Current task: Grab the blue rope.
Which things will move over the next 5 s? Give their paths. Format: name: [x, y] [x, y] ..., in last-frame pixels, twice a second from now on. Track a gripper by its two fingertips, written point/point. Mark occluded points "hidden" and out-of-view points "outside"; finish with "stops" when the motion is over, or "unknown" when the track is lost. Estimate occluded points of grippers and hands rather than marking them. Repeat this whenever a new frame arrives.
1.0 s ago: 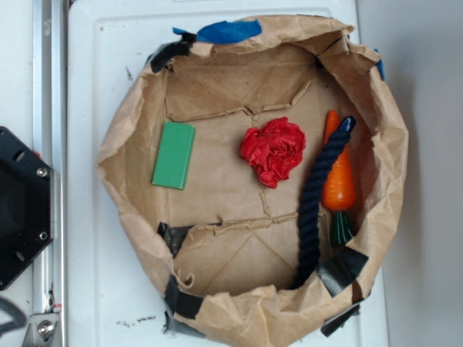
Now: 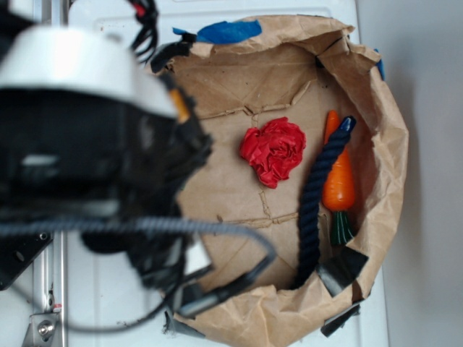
dark blue rope: [313, 198] [313, 198] [313, 198] [313, 198] [313, 198] [313, 198] [311, 202] [309, 207] [307, 210] [306, 213] [307, 215]
robot's right gripper: [142, 158]/[176, 258] [192, 156]/[237, 240] [193, 156]/[237, 240] [211, 168]/[249, 243] [229, 162]/[268, 224] [228, 164]/[268, 216] [270, 207]/[316, 259] [275, 233]/[322, 288] [276, 240]/[323, 294] [280, 257]/[322, 312] [292, 269]/[330, 324]

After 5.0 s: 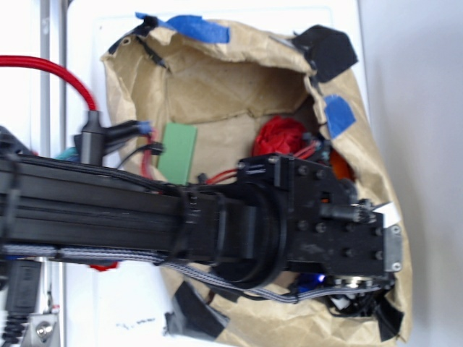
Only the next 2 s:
dark blue rope: [307, 215] [304, 214] [291, 208] [267, 179] [234, 135]
red crumpled paper: [282, 148] [280, 148] [278, 148] [286, 151] [301, 158]
robot's right gripper: [292, 269]/[330, 324] [294, 284]/[317, 318] [285, 274]/[300, 296] [257, 197]/[268, 219] [231, 151]/[243, 178]

